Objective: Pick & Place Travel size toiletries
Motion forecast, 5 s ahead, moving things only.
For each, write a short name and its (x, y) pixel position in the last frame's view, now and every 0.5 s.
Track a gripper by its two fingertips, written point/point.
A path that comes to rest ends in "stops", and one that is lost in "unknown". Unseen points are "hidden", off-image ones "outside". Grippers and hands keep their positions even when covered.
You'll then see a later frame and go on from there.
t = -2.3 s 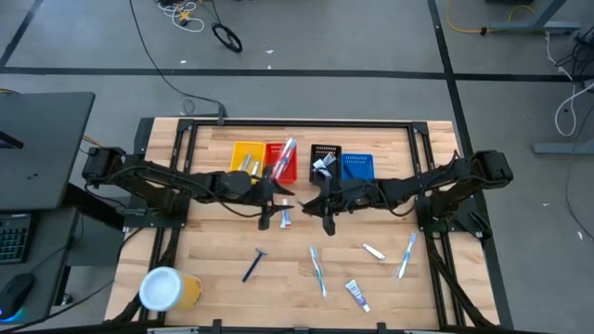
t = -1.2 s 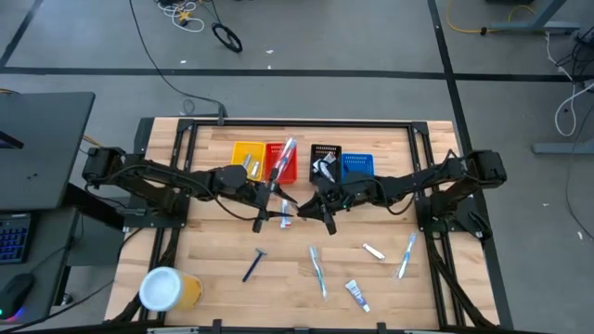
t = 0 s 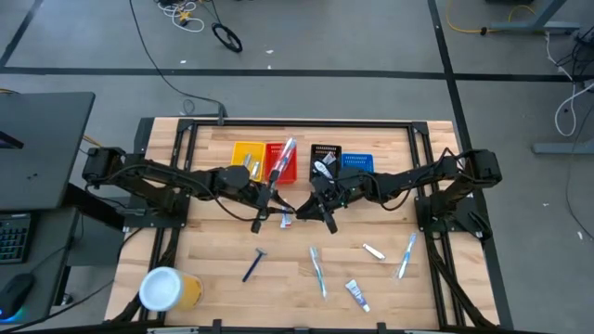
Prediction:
small silver tube: (294, 212) hidden hidden hidden hidden hidden hidden hidden (250, 164) stops
wrapped teal toothbrush: (318, 272) (318, 272) (318, 272) (318, 272) (318, 272) (318, 272) (318, 272) (318, 272) (317, 271) (313, 259) (308, 247)
robot's left gripper: (294, 212)/(293, 214) (290, 208)/(290, 210) (263, 167)/(264, 169) (246, 159)/(248, 161) (248, 160)/(253, 167) (245, 150)/(253, 160) (255, 147)/(263, 158) (273, 162)/(280, 174) (277, 180)/(283, 193) (278, 186)/(282, 200) (282, 210)/(283, 224)
robot's right gripper: (297, 216)/(296, 213) (303, 216)/(303, 209) (312, 213)/(313, 206) (310, 211)/(312, 203) (312, 219)/(312, 211) (309, 245)/(308, 237) (312, 251)/(312, 243) (320, 263)/(322, 255) (316, 267)/(319, 259) (316, 262)/(316, 262) (309, 246)/(309, 246)

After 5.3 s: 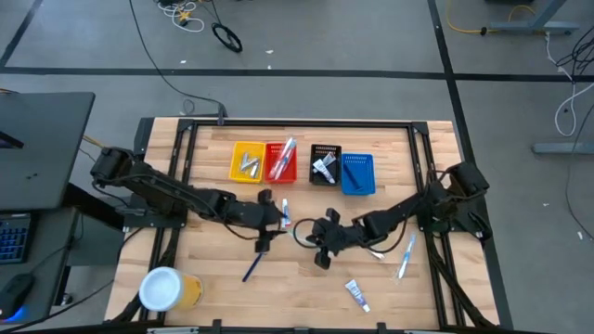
wrapped teal toothbrush: (305, 240) (304, 238) (303, 236) (303, 235) (297, 221) (292, 171) (288, 154) (289, 155) stops
robot's left gripper: (286, 218)/(286, 232) (300, 222)/(297, 236) (296, 227)/(292, 241) (294, 227)/(294, 233) (293, 215)/(293, 222) (280, 170)/(283, 175) (275, 156)/(280, 161) (275, 156)/(282, 163) (277, 159)/(285, 168) (289, 160)/(293, 167) (293, 149)/(298, 159)
robot's right gripper: (307, 240)/(307, 240) (310, 239)/(310, 239) (311, 238)/(311, 238) (311, 238)/(311, 238) (311, 238)/(311, 238) (311, 238)/(311, 238) (311, 238)/(311, 238) (311, 238)/(311, 238) (311, 238)/(311, 237) (310, 230)/(310, 230) (310, 222)/(310, 222)

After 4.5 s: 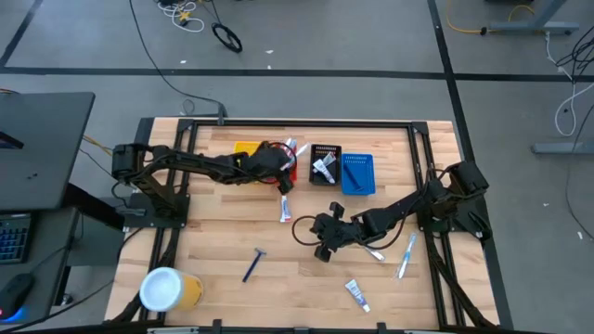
wrapped teal toothbrush: (291, 161) (291, 159) (291, 159) (291, 159) (290, 158) (289, 157) (288, 156) (286, 154) (282, 155) (280, 158) (277, 158)
robot's left gripper: (289, 160)/(293, 167) (293, 149)/(298, 159) (293, 149)/(298, 159) (291, 149)/(296, 158) (291, 155)/(295, 164) (290, 155)/(291, 157) (289, 154)/(289, 154) (284, 149)/(284, 149) (278, 153)/(279, 154) (276, 154)/(282, 159) (278, 154)/(284, 162)
robot's right gripper: (310, 230)/(310, 230) (310, 222)/(310, 222) (309, 219)/(309, 219) (309, 214)/(309, 214) stops

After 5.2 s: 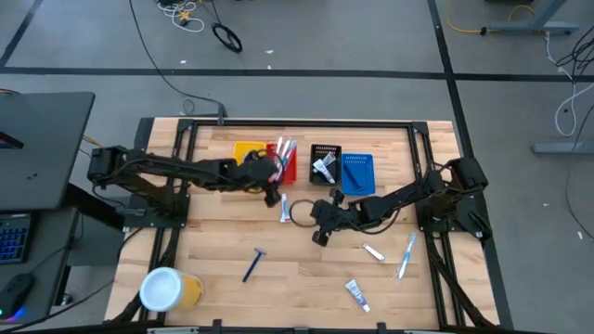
small toothpaste tube: (285, 208) (285, 208) (285, 208) (285, 208) (286, 206) (292, 205) (298, 211) (304, 224) (307, 225) (310, 224) (313, 222)
robot's left gripper: (279, 170)/(284, 179) (282, 194)/(285, 204) (280, 204)/(286, 210) (283, 205)/(290, 209) (284, 204)/(290, 209) (284, 207)/(287, 213) (291, 215)/(291, 216) (299, 226)/(299, 227) (300, 229)/(300, 230) stops
robot's right gripper: (310, 215)/(310, 215) (339, 223)/(340, 221) (327, 227)/(330, 219) (325, 227)/(328, 219) (325, 227)/(328, 219) (325, 227)/(328, 219) (317, 229)/(319, 221) (313, 236)/(315, 223) (310, 232)/(312, 219) (311, 234)/(311, 223) (311, 231)/(311, 226)

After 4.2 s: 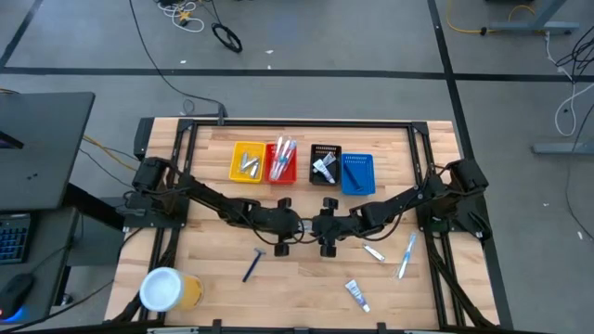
small toothpaste tube: (308, 225) (311, 223) (314, 221) (316, 219) hidden (321, 166) stops
robot's left gripper: (303, 230)/(303, 231) (303, 229)/(303, 230) (304, 226)/(304, 229) (304, 217)/(305, 227) (305, 211)/(306, 220) (305, 210)/(306, 219) (305, 210)/(306, 219) (305, 218)/(306, 228) (282, 240)/(284, 250) (256, 259)/(260, 268) (250, 254)/(256, 261)
robot's right gripper: (311, 235)/(312, 222) (311, 231)/(311, 226) (312, 231)/(313, 226) (321, 208)/(322, 204) (320, 169)/(323, 166) (322, 166)/(328, 159) (324, 199)/(328, 189) (331, 214)/(335, 203) (327, 213)/(331, 203) (327, 230)/(330, 221) (327, 232)/(330, 223)

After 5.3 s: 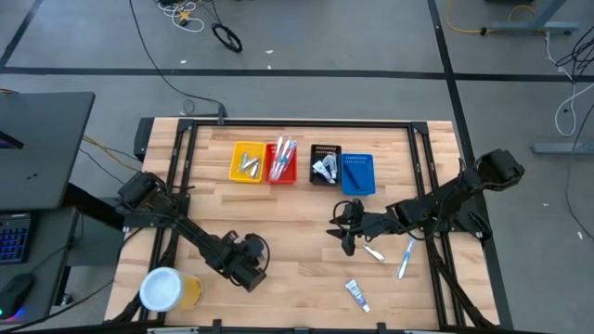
blue disposable razor: hidden hidden (323, 226) (327, 222) (328, 221) (328, 224) (328, 224) (328, 221) (333, 206) (348, 177) (351, 174)
robot's left gripper: (251, 254)/(255, 260) (275, 242)/(277, 245) (328, 225)/(329, 229) (333, 220)/(335, 223) (334, 219)/(335, 222) (334, 220)/(336, 223) (334, 221)/(335, 225) (328, 219)/(331, 227) (310, 216)/(313, 224) stops
robot's right gripper: (327, 232)/(329, 223) (325, 235)/(326, 224) (324, 240)/(324, 229) (320, 239)/(319, 226) (319, 233)/(319, 224) (320, 234)/(319, 231) (320, 234)/(319, 231) (320, 232)/(320, 228) (332, 210)/(333, 207) (356, 175)/(358, 173) (356, 185)/(359, 182)

